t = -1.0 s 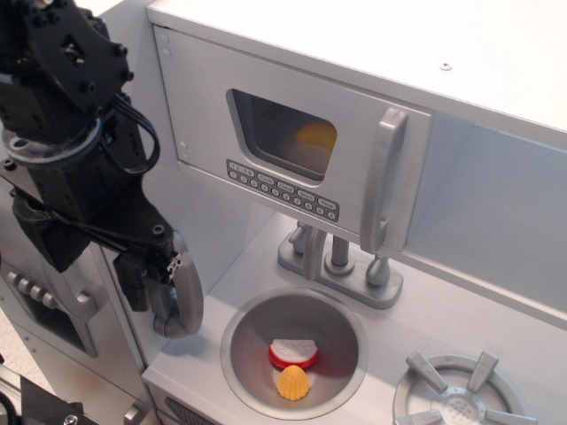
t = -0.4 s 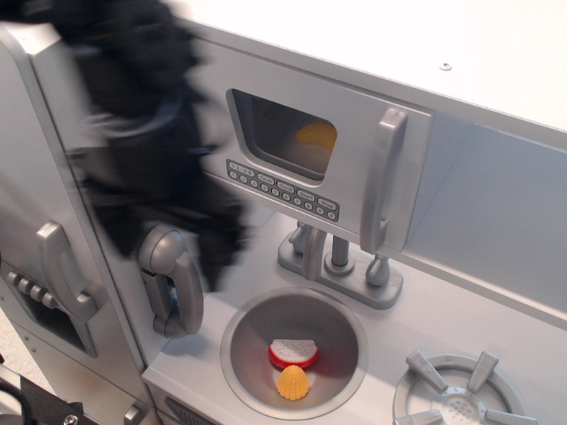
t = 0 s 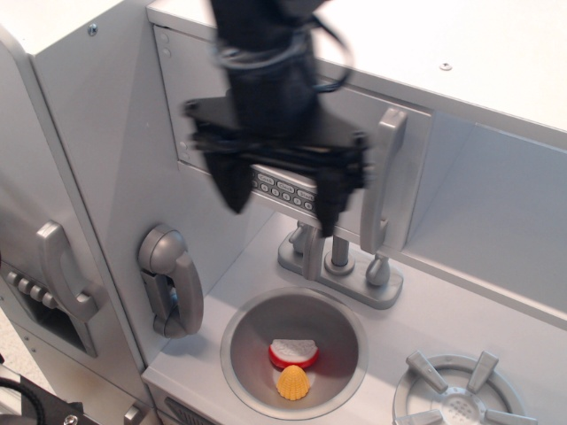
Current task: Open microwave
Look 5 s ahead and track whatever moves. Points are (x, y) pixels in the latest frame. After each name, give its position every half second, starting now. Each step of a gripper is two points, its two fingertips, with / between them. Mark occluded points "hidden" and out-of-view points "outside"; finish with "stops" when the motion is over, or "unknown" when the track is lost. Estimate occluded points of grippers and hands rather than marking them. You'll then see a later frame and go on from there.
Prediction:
white microwave door: (292, 140) (292, 140) (287, 146) (281, 153) (275, 160) (273, 163) (273, 163) (269, 165) (262, 168) (182, 201) (106, 227)
black robot gripper: (237, 212)/(327, 236) (318, 191)/(404, 213) (322, 197)/(398, 217) (307, 209)/(372, 227) (292, 221)/(346, 238) (329, 252)/(406, 281) (417, 254)/(520, 290) (424, 214)/(518, 245) (359, 190)/(442, 218) (214, 201)/(297, 231) (110, 197)/(188, 233)

